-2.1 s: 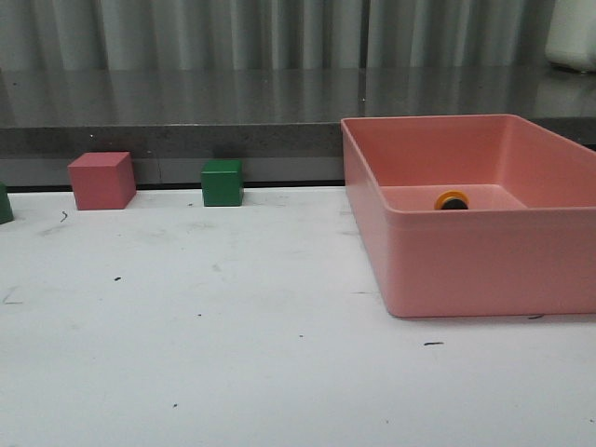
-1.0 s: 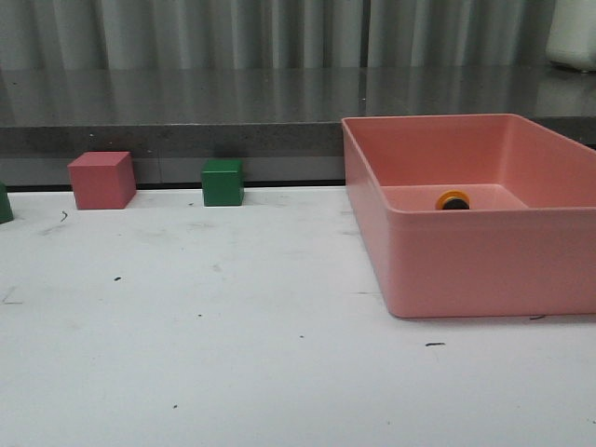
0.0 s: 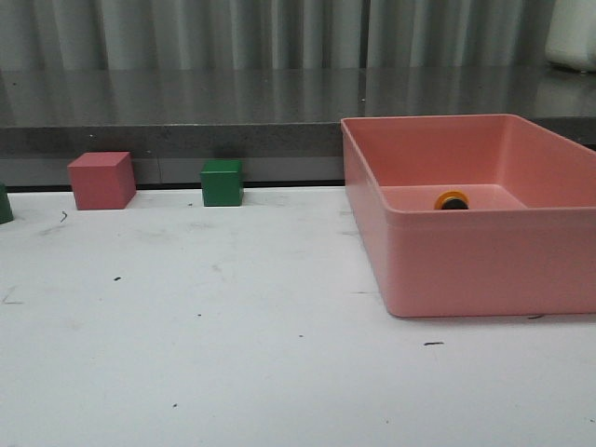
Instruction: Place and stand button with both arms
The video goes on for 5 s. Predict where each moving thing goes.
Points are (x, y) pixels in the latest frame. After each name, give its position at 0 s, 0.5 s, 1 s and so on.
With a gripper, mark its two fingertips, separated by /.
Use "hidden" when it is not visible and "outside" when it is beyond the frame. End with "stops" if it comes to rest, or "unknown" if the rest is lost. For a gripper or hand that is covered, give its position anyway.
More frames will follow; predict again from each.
yellow-capped push button: (456, 212) (456, 212) (456, 212) (456, 212) (456, 212) (456, 212) (456, 212) (456, 212) (459, 211) (452, 193) (401, 144)
robot's right gripper: outside outside outside outside outside (492, 104)/(554, 106) (447, 167)/(503, 165) (444, 203)/(495, 203) (433, 228)/(480, 232) (437, 202)/(472, 204) (414, 128)/(452, 129)

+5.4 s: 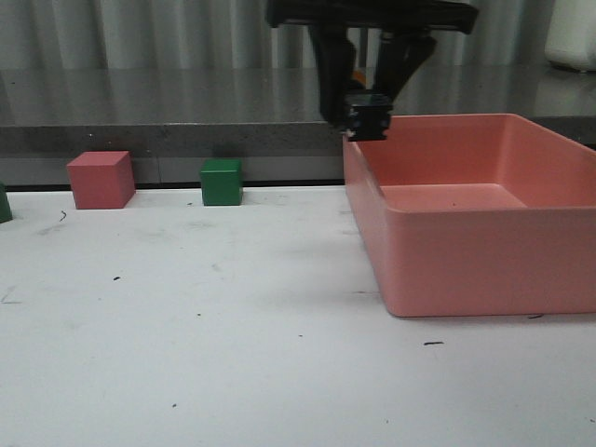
yellow-capped push button: (364, 108) (196, 148) (134, 236) (142, 290) (145, 297) stops
robot's left gripper: outside outside outside outside outside outside outside outside outside outside (11, 181)/(87, 182)
robot's right gripper: (331, 117)/(371, 117) (146, 123)/(198, 128) (108, 260)/(157, 263) (113, 297)/(166, 301) (123, 250)/(186, 248) (216, 6)/(285, 3) outside outside stops

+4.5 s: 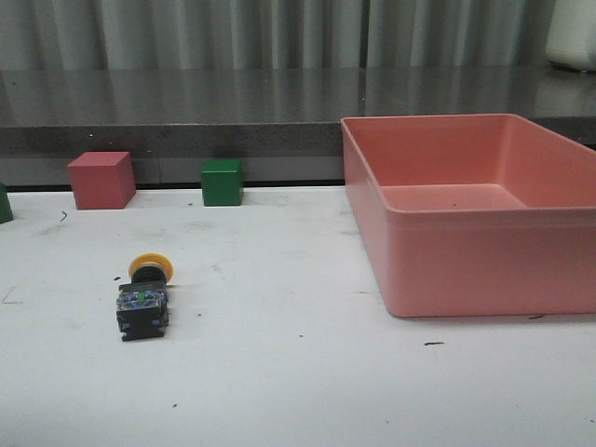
yellow-capped push button: (145, 297) (145, 297) (145, 297) (145, 297) (145, 297) (131, 298) (78, 205) hidden hidden hidden hidden
robot's left gripper: outside (15, 184)/(90, 184) (86, 253)/(158, 252) (106, 294)/(176, 291) (126, 307)/(184, 304) (121, 307)/(156, 308) (87, 206)/(120, 211) outside/(3, 110) outside outside outside/(2, 145)

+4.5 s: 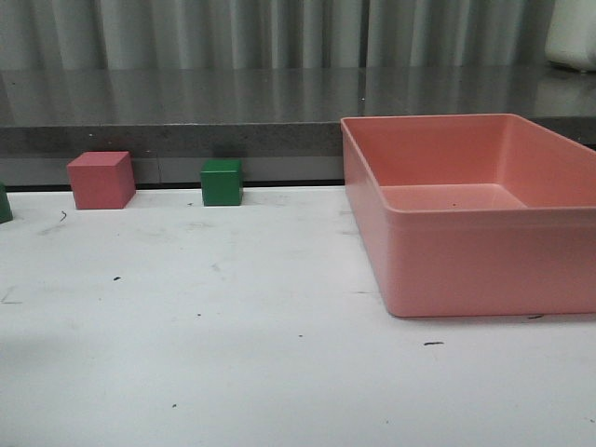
yellow-capped push button: hidden hidden (11, 229) (15, 240) (20, 254) (24, 268) stops
robot's left gripper: outside outside/(1, 145) outside/(31, 210) (27, 242)/(58, 243) (27, 262)/(67, 265) outside/(23, 245) outside outside outside stops

